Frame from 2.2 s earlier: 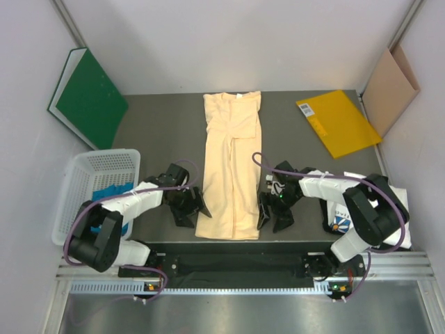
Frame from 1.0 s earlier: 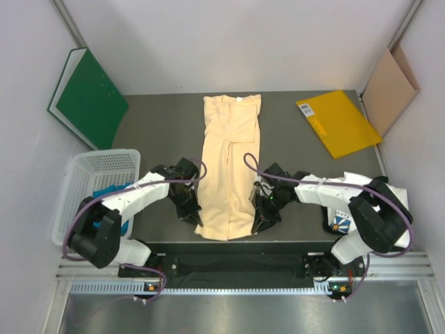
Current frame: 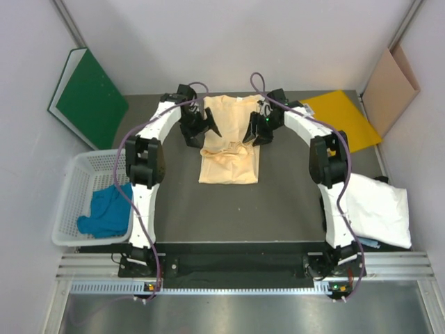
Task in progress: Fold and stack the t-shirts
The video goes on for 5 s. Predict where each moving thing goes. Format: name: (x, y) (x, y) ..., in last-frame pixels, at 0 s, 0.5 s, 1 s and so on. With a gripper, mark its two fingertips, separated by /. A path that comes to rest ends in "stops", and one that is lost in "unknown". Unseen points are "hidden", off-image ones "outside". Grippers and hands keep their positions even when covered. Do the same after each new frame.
peach t-shirt: (230, 141) (230, 141) (230, 141) (231, 141) (229, 140) (227, 139) (227, 134) (227, 131) (227, 130) (227, 130) (227, 135)
robot's left gripper: (203, 147)/(220, 136) (192, 149)/(208, 137) (190, 172)/(206, 162) (208, 182)/(209, 182) (200, 195)/(200, 195) (204, 153)/(204, 153) (208, 124)/(208, 124) (199, 121)/(212, 110) (191, 123)/(206, 111) (192, 136)/(207, 124) (191, 134)/(206, 123)
robot's right gripper: (244, 141)/(252, 144) (243, 126)/(243, 126) (255, 167)/(266, 171) (248, 183)/(250, 183) (252, 188)/(252, 188) (251, 159)/(251, 159) (252, 128)/(252, 128) (244, 102)/(255, 107) (251, 119)/(268, 125) (242, 120)/(257, 127) (245, 136)/(246, 136)

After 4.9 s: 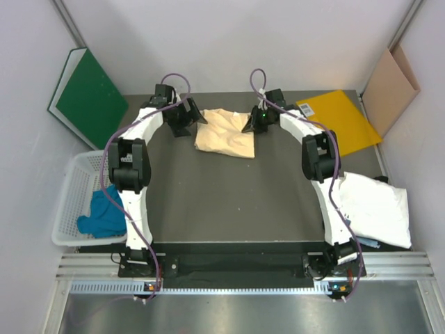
peach t-shirt: (225, 133) (241, 151) (254, 166) (254, 166) (254, 166) (254, 166) (254, 166) (253, 166) (248, 164) (244, 163) (241, 162)
stack of folded t-shirts (white, black and blue): (367, 212) (367, 212) (367, 212) (367, 212) (367, 212) (367, 212) (351, 203) (328, 188) (315, 181) (309, 179) (308, 179)
robot's left gripper: (191, 134)/(206, 123) (191, 135)/(206, 124) (191, 137)/(206, 127) (193, 140)/(209, 131) (196, 144)/(211, 133) (197, 144)/(212, 133) (198, 144)/(212, 133) (198, 144)/(212, 133) (197, 145)/(211, 135) (198, 151)/(212, 142) (211, 169)/(225, 161)
robot's right gripper: (243, 133)/(245, 134) (267, 164)/(269, 164) (274, 160)/(296, 159) (305, 167)/(331, 168) (311, 207)/(332, 201) (326, 209)/(340, 204) (330, 203)/(331, 202) (291, 183)/(291, 183) (281, 178)/(281, 177) (278, 176)/(279, 176) (271, 181)/(281, 173)

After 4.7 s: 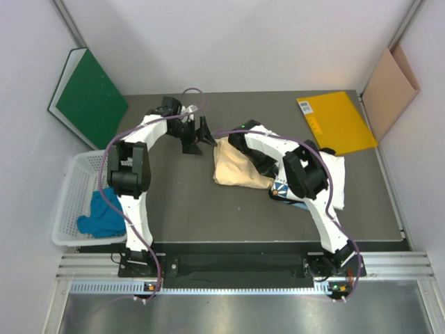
peach t-shirt: (243, 163) (240, 162) (241, 161) (227, 157) (215, 153) (215, 153) (222, 152) (246, 148) (282, 154) (298, 170) (303, 167)
robot's left gripper: (203, 154)/(217, 145) (211, 172)/(226, 164) (222, 171)/(223, 171) (198, 166)/(198, 166) (196, 166)/(197, 165) (195, 166)/(196, 165) (175, 160)/(192, 151) (174, 158)/(191, 147) (177, 157)/(193, 146) stops
robot's right gripper: (278, 176)/(279, 176) (262, 179)/(282, 167) (252, 146)/(275, 146) (239, 150)/(259, 155) (229, 154)/(248, 160) (233, 156)/(233, 156) (243, 150)/(243, 151) (252, 140)/(253, 140) (303, 145)/(303, 146) (323, 181)/(323, 181) (333, 167)/(333, 167)

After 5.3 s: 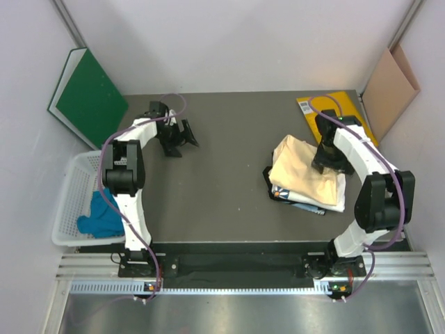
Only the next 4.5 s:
peach t-shirt: (305, 171) (307, 171) (307, 171) (309, 175) (309, 175) (309, 175) (312, 176) (335, 182) (368, 191) (382, 195)
stack of folded t-shirts (white, black and blue): (307, 179) (307, 179) (307, 179) (308, 181) (309, 182) (309, 182) (311, 182) (334, 188) (367, 197) (378, 200)
robot's right gripper: (324, 172)/(347, 179) (303, 144)/(303, 144) (270, 157)/(270, 157) (275, 186)/(275, 186) (278, 161)/(278, 161) (254, 173)/(254, 173) (274, 191)/(274, 191) (299, 196)/(299, 196) (331, 203)/(331, 203) (310, 180)/(335, 180)

